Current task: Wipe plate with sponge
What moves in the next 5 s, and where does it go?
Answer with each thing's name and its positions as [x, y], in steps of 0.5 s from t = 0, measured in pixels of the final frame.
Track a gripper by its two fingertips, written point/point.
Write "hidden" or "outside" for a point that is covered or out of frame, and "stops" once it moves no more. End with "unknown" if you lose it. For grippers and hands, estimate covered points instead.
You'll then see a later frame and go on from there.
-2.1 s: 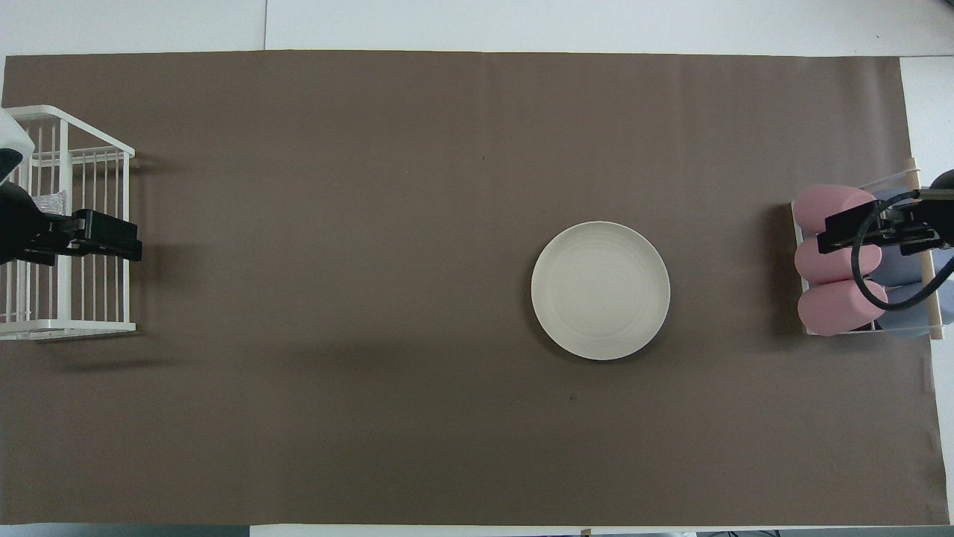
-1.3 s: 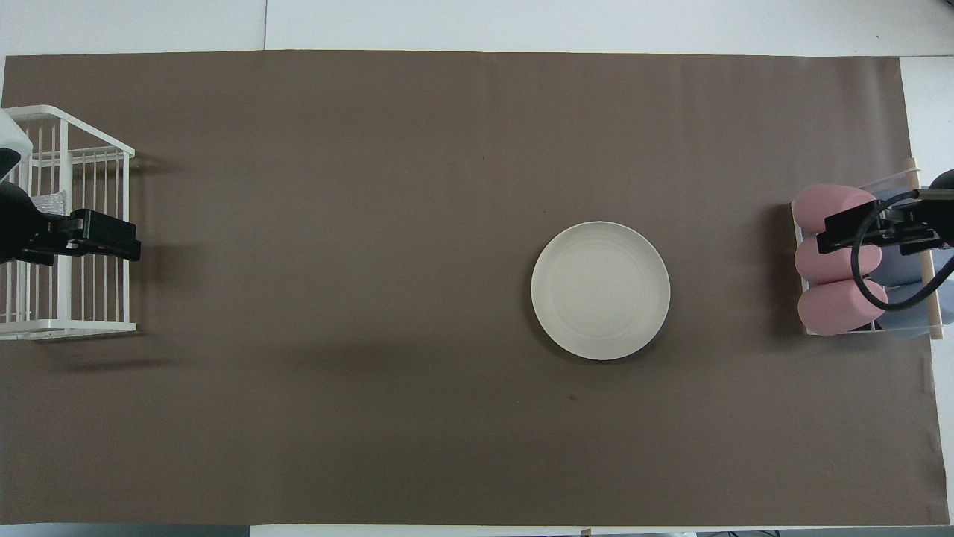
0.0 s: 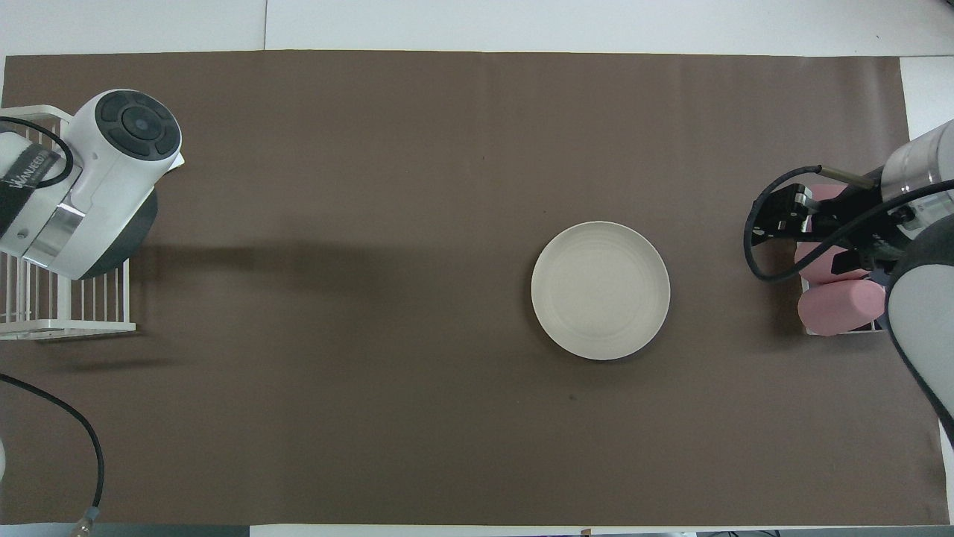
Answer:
silver mesh sponge: hidden hidden hidden hidden hidden hidden hidden [126, 224] [190, 231] [259, 258] [311, 282]
robot's left gripper: [101, 212]/[21, 194] [87, 220]/[10, 203] [84, 221]/[17, 206] [66, 219]/[27, 210] [43, 215]/[39, 214] [29, 203]/[26, 203] [46, 206]/[41, 206] [136, 213]/[132, 214] [165, 208]/[164, 210] [232, 243]/[232, 245] [288, 272]/[289, 274]
robot's right gripper: [833, 261]/[756, 236] [765, 286]/[694, 241] [717, 295]/[663, 231] [681, 301]/[646, 225] [677, 298]/[646, 222] [647, 307]/[616, 231] [589, 320]/[562, 244] [523, 316]/[507, 242] [496, 319]/[480, 246] [473, 308]/[462, 233] [438, 322]/[425, 250]

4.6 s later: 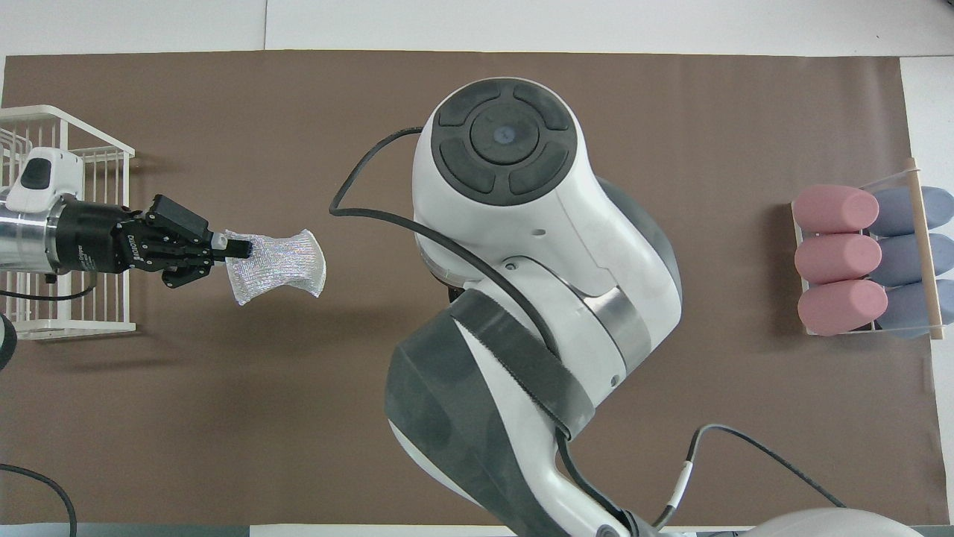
silver mesh sponge: [274, 265] [324, 288] [357, 301] [362, 299] [364, 298] [365, 299] [366, 301] [376, 295] [450, 298] [519, 301] [578, 303]
robot's left gripper: [245, 249]/[245, 251] [304, 276]/[304, 278] [335, 288]/[336, 289] [337, 284]/[337, 286] [337, 284]/[338, 286] [338, 286]/[338, 287] [339, 288]/[340, 289] [339, 284]/[343, 299] [304, 284]/[302, 307] [242, 286]/[213, 299] [201, 283]/[154, 292]
robot's right gripper: [465, 309]/[453, 235] [431, 329]/[416, 258] [412, 339]/[396, 270] [410, 345]/[393, 278] [393, 343]/[379, 276] [387, 314]/[381, 288] [385, 299]/[385, 296] [394, 289]/[394, 286] [457, 297]/[456, 294] [582, 275]/[581, 272] [587, 296]/[586, 294]

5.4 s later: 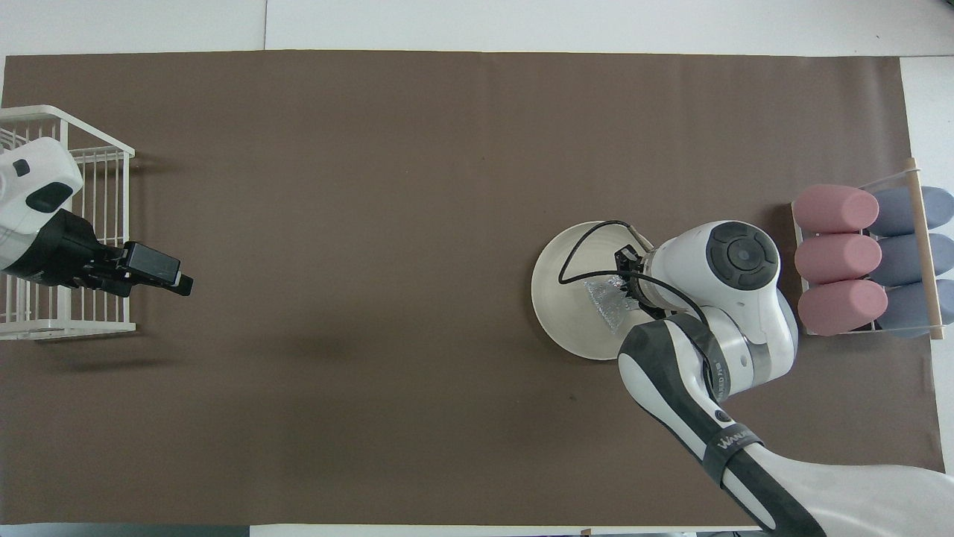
silver mesh sponge: [613, 303] [602, 301] [556, 313] [607, 297] [607, 296] [553, 313] [538, 298] [503, 284] [499, 278] stops
robot's left gripper: [184, 286]/[126, 289] [153, 285]/[90, 287] [145, 285]/[80, 287] [144, 285]/[79, 286] [144, 285]/[79, 286] [144, 285]/[79, 286] [144, 284]/[79, 286] [166, 269]/[119, 284] [254, 259]/[235, 284] [340, 250]/[337, 278] [451, 270]/[436, 290]
robot's right gripper: [628, 289]/[627, 287] [618, 289]/[617, 287] [567, 308]/[567, 306] [618, 285]/[617, 283] [617, 285]/[616, 283] [567, 307]/[566, 305] [554, 294]/[554, 292] [509, 283]/[509, 280] [525, 271]/[524, 268] stops

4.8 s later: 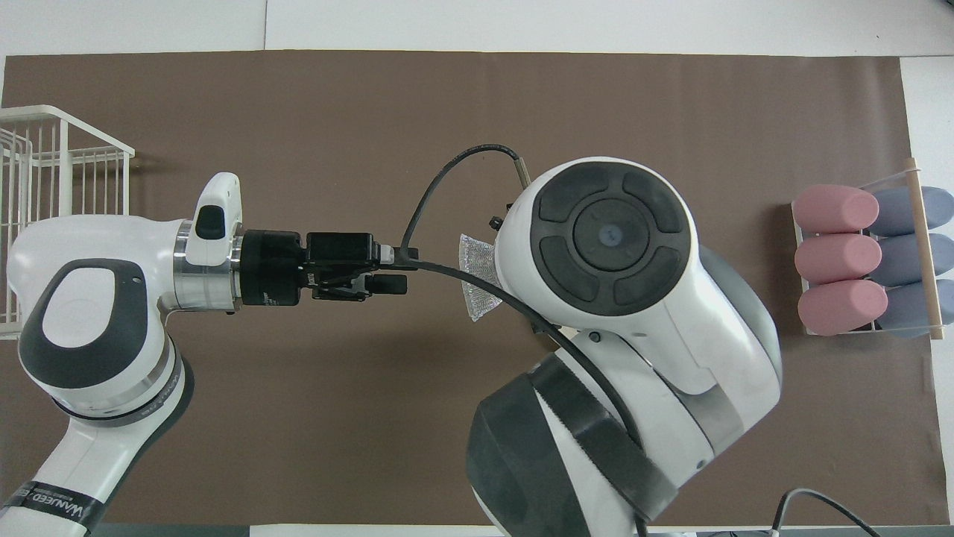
silver mesh sponge: [499, 274] [499, 274] [499, 276] [499, 276] [498, 274] [456, 268] [357, 264] [270, 280] [213, 289] hidden [34, 221]
robot's left gripper: [416, 258]/[406, 281] [494, 280]/[472, 299] [500, 288]/[491, 295] [498, 292]/[496, 294] [497, 291]/[495, 293] [451, 280]/[449, 282] [355, 277]/[352, 278] [273, 295]/[268, 295] [197, 302]/[192, 303] [121, 291]/[115, 291] [62, 248]/[56, 247]
robot's right gripper: [526, 270]/[525, 267] [526, 270]/[525, 267] [526, 270]/[525, 267] [527, 269]/[526, 266] [590, 270]/[564, 215] [789, 235]/[715, 195] [927, 225]/[840, 219] stops

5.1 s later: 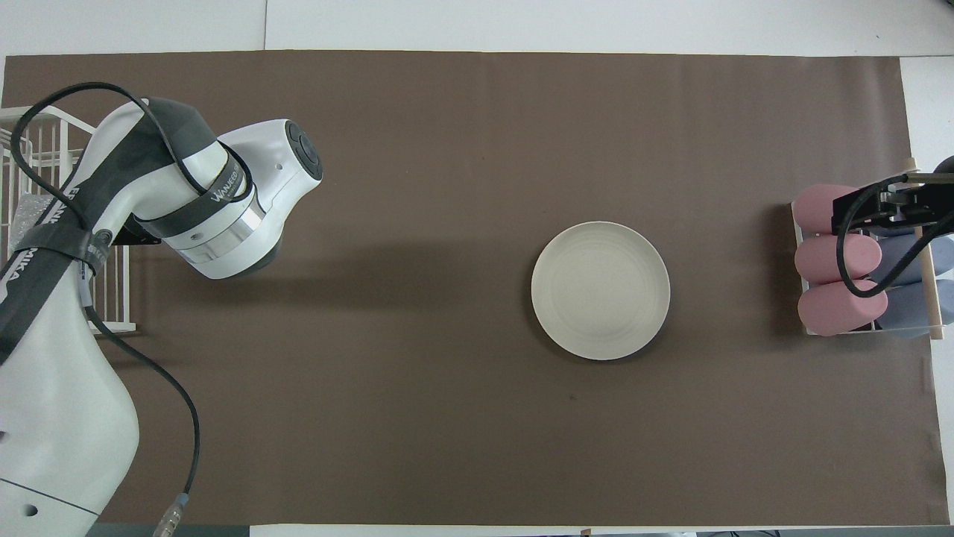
silver mesh sponge: [34, 221] hidden hidden hidden [43, 203] hidden hidden [43, 203] stops
robot's left gripper: [59, 237]/[54, 236] [38, 225]/[33, 224] [43, 222]/[38, 220] [62, 224]/[25, 216] [89, 228]/[27, 216] [115, 225]/[34, 223] [139, 212]/[54, 226] [99, 217]/[14, 244] [110, 252]/[24, 271] [131, 251]/[48, 268] [132, 251]/[50, 268]
robot's right gripper: [925, 227]/[839, 224] [932, 224]/[850, 225] [945, 219]/[862, 219] [943, 218]/[861, 219] [942, 218]/[860, 219] [939, 218]/[857, 219] [939, 218]/[857, 219] [935, 217]/[853, 219] stops

